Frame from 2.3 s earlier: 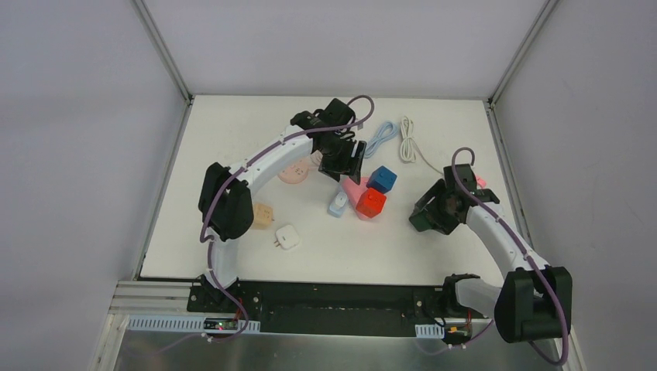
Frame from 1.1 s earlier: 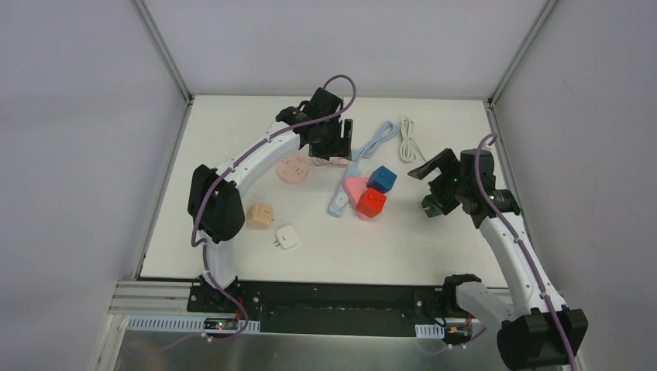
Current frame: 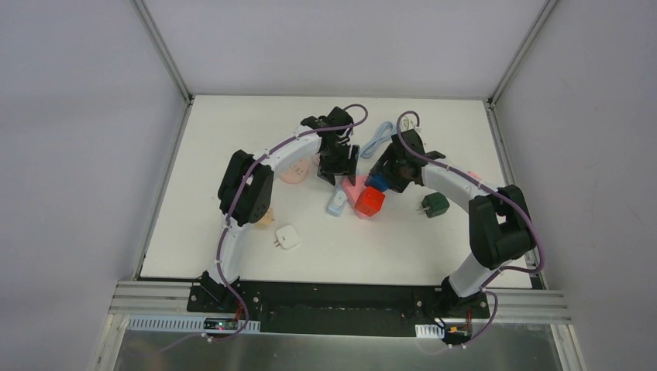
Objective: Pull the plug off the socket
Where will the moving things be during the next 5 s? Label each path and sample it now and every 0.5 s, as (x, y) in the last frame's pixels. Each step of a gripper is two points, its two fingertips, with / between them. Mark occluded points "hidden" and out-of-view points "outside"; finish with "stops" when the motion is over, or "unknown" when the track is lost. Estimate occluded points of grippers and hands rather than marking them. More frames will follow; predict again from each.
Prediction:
blue cube adapter: (380, 180) (377, 181) (375, 184) (374, 186) (371, 188) (371, 189) (369, 190) (369, 191) (369, 179) (392, 185) (394, 188)
red cube adapter: (370, 202) (367, 202) (365, 205) (364, 207) (362, 210) (361, 212) stops
pink triangular socket: (359, 192) (357, 193) (355, 195) (354, 197) (352, 200) stops
light blue power strip: (344, 192) (342, 194) (341, 197) (340, 200) (337, 202) (336, 204) stops
small white charger plug: (339, 200) (337, 201) (335, 205) (334, 208) (331, 211) stops
robot's left gripper: (338, 183)/(355, 183) (337, 185)/(354, 185) (334, 190)/(349, 190) (333, 193)/(346, 192) (331, 195)/(344, 194) (329, 196)/(342, 196) (328, 198)/(341, 198) (327, 198)/(339, 199) (329, 198)/(340, 199) (329, 197)/(343, 199) (324, 194)/(345, 198)
robot's right gripper: (372, 174)/(386, 185) (368, 175)/(383, 185) (365, 178)/(381, 187) (364, 180)/(379, 190) (363, 183)/(377, 193) (361, 185)/(377, 194) (360, 185)/(376, 194) (358, 186)/(375, 193) (356, 176)/(374, 181) (385, 177)/(400, 188) (387, 180)/(398, 193)

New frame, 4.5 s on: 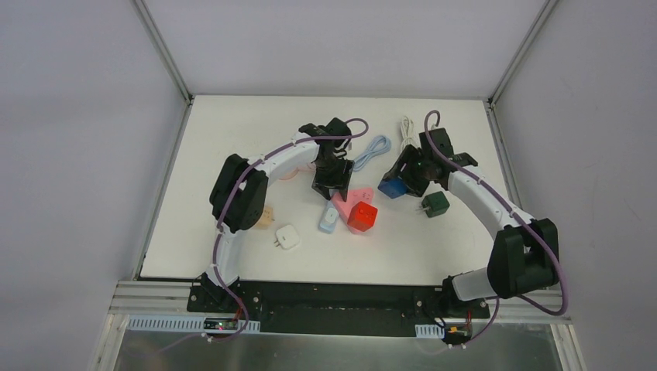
blue cube adapter: (393, 185) (394, 188) (397, 185) (400, 186) (407, 192) hidden hidden (408, 198) stops
robot's left gripper: (329, 197)/(344, 199) (324, 193)/(345, 198) (317, 183)/(338, 188) (321, 178)/(342, 181) (322, 183)/(342, 186) (323, 190)/(342, 193) (325, 193)/(343, 196) (326, 193)/(344, 193) stops
robot's right gripper: (386, 178)/(400, 189) (387, 181)/(398, 193) (388, 170)/(408, 188) (388, 175)/(410, 190) (348, 216)/(375, 222) (346, 212)/(374, 220) (351, 204)/(369, 208) (351, 196)/(376, 201) (356, 200)/(373, 205) (355, 200)/(372, 205) (353, 204)/(370, 210)

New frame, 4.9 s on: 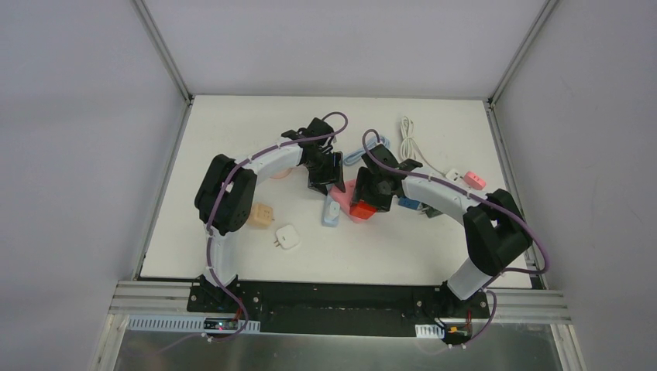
red cube adapter: (363, 207) (363, 207) (366, 208) (366, 208) (366, 208) (365, 208) (364, 207) (368, 207) (357, 187) (377, 190) (398, 219)
robot's right gripper: (353, 205)/(370, 210) (354, 204)/(372, 208) (355, 205)/(372, 211) (356, 205)/(375, 208) (355, 205)/(374, 209) (356, 204)/(375, 207) (355, 204)/(374, 205) (357, 204)/(376, 207) (348, 186)/(368, 189) (358, 184)/(377, 189) (388, 215)/(407, 222)

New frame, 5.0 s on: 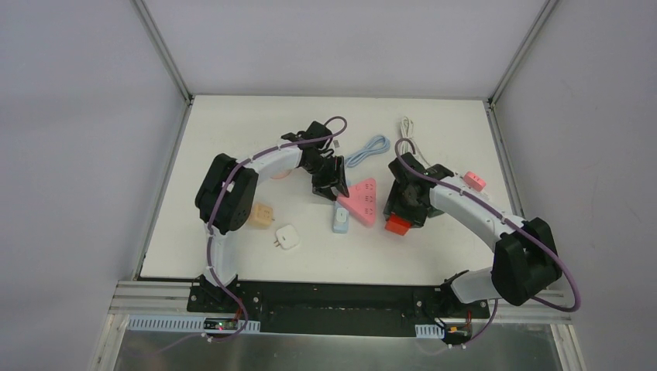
robot's left gripper: (335, 199)/(347, 197) (332, 199)/(351, 195) (319, 193)/(341, 187) (314, 197)/(335, 192) (318, 205)/(334, 202) (331, 209)/(339, 207) (332, 210)/(334, 209) (330, 211)/(332, 211) stops
robot's right gripper: (389, 219)/(408, 225) (389, 227)/(415, 236) (386, 205)/(416, 211) (351, 212)/(377, 216) (336, 218)/(352, 219) (336, 214)/(344, 215) stops

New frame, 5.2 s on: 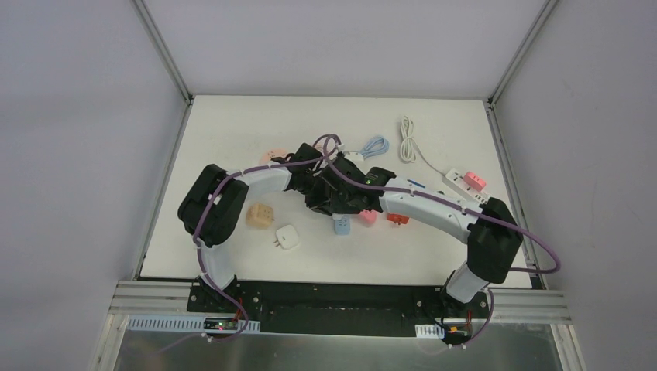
pink triangular socket: (361, 200) (361, 200) (359, 199) (359, 199) (359, 199) (359, 199) (355, 198) (348, 199) (341, 201) (338, 201) (335, 201)
light blue power strip: (342, 209) (342, 209) (342, 209) (342, 209) (342, 209) (342, 209) (338, 209) (330, 209) (320, 208) (315, 208) (313, 208)
small white charger plug: hidden hidden (352, 234) (371, 245) stops
robot's left gripper: (333, 215)/(334, 215) (333, 215)/(334, 215) (333, 215)/(334, 215) (333, 215)/(334, 215) (333, 215)/(333, 215) (333, 215)/(334, 215) (326, 216)/(334, 214) (317, 219)/(330, 216) (308, 218)/(326, 214) (307, 219)/(322, 219) (308, 219)/(318, 219)
robot's right gripper: (334, 209)/(342, 209) (332, 206)/(340, 205) (352, 233)/(360, 233) (367, 235)/(389, 241) (368, 198)/(392, 211) (362, 201)/(378, 212) (361, 204)/(371, 210) (352, 203)/(361, 209) (343, 206)/(351, 213) (334, 204)/(346, 213) (334, 198)/(352, 212)

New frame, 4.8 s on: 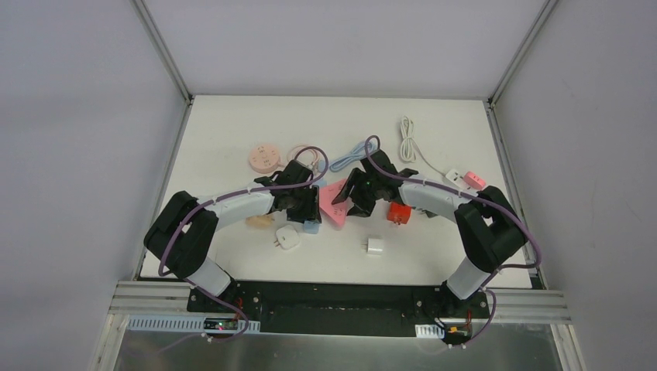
robot's left gripper: (308, 219)/(318, 219) (308, 219)/(318, 219) (308, 220)/(319, 219) (301, 219)/(318, 218) (297, 210)/(312, 208) (299, 217)/(306, 215) stops
robot's right gripper: (334, 202)/(347, 212) (328, 196)/(345, 209) (327, 197)/(335, 204) (328, 198)/(334, 204) (328, 198)/(334, 204) (328, 197)/(331, 203) (328, 196)/(330, 201) stops

